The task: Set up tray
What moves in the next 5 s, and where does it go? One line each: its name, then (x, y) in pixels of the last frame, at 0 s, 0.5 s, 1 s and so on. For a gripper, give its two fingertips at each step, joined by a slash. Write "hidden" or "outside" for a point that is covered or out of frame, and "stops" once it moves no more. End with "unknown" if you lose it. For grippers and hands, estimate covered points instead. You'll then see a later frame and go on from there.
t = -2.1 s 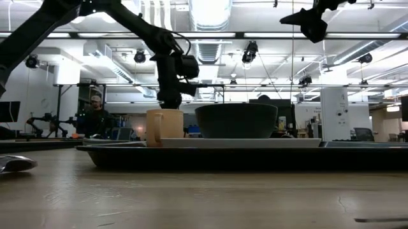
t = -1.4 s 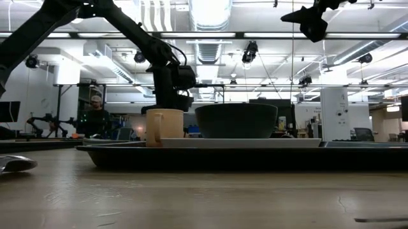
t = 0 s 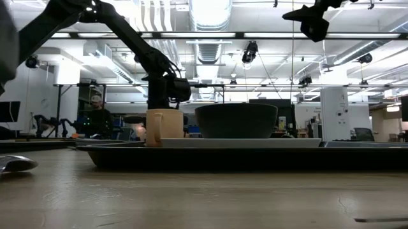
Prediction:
grey cloth napkin: hidden (137, 142) (160, 119) (188, 97) (194, 82) (203, 75) (208, 70) (206, 71) (211, 69) (256, 52) (319, 43)
robot's left gripper: (153, 151)/(152, 151) (158, 120)/(158, 120) (165, 95)/(165, 95) (189, 58)/(189, 58) (191, 49)/(191, 49) (194, 39)/(194, 39) (198, 34)/(198, 34) (198, 34)/(198, 34) (200, 32)/(200, 32) (196, 2)/(196, 2) outside
robot's right gripper: outside/(283, 17) outside/(281, 17) outside/(277, 4) outside/(266, 6) (219, 8)/(225, 18) (202, 25)/(210, 32) (202, 25)/(209, 33) (201, 26)/(204, 31) (210, 31)/(210, 31) (256, 18)/(256, 18) outside

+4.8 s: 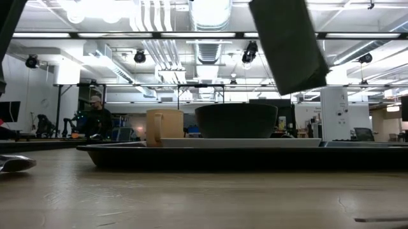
grey cloth napkin: (289, 39) (365, 48) (361, 75) (357, 101) (348, 117) (343, 125) (344, 130) (349, 135) (357, 141) stops
robot's right gripper: outside outside outside (343, 58)/(343, 58) (327, 93)/(327, 93) (316, 107)/(316, 107) (313, 112)/(313, 112) (313, 115)/(313, 117) (308, 97)/(310, 104) (375, 96)/(374, 106) (371, 126)/(371, 130)

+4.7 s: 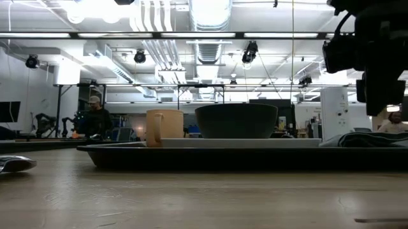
robot's right gripper: (372, 107)/(372, 115) (364, 127)/(364, 129) (373, 150)/(373, 150) (368, 154)/(368, 154) (309, 116)/(309, 116) (295, 136)/(295, 136) (302, 144)/(302, 144) (292, 153)/(292, 153) (297, 129)/(297, 129) (341, 99)/(349, 102) (383, 113)/(399, 117)

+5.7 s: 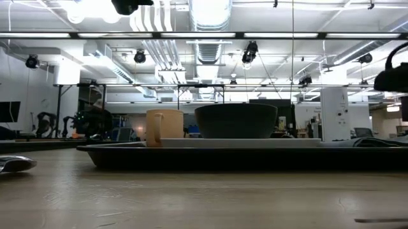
robot's left gripper: (152, 2)/outside outside outside outside outside outside outside outside outside outside outside
robot's right gripper: outside outside outside outside outside outside (327, 22)/(329, 24) outside outside outside outside

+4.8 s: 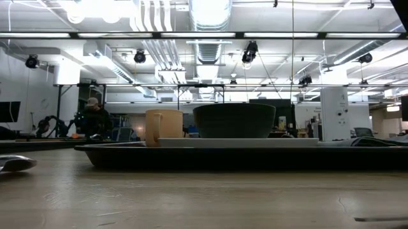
fork with pale green handle: hidden hidden hidden hidden hidden (175, 9) (176, 9) (178, 10) (181, 10) (184, 10) (207, 18)
robot's left gripper: outside outside outside outside outside (182, 8)/(182, 7) (186, 17)/(186, 17) (190, 15)/(190, 15) (189, 15)/(190, 15) (189, 14)/(191, 13) (176, 13)/(180, 10)
robot's right gripper: outside outside outside outside outside outside outside outside outside outside (208, 7)/(208, 7)

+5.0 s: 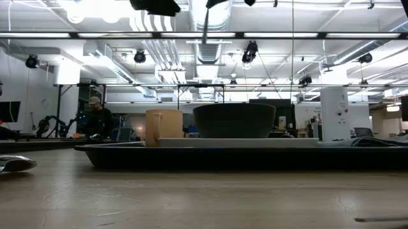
fork with pale green handle: (207, 18) (252, 29) (269, 52) (291, 85) (312, 119) (326, 140) (329, 142) (331, 144) stops
table knife: (386, 220) (386, 220) (386, 220) (386, 220) (386, 220) (386, 220) (386, 220) (386, 220) (382, 214) (377, 206) (374, 200)
robot's left gripper: (176, 13)/(180, 10) (156, 8)/(158, 6) outside outside outside outside outside outside outside outside outside
robot's right gripper: (208, 7)/(208, 7) (249, 28)/(250, 28) (261, 50)/(261, 50) (314, 89)/(314, 90) (317, 124)/(317, 124) (314, 141)/(314, 141) (310, 136)/(318, 141) (339, 53)/(347, 66) outside outside outside

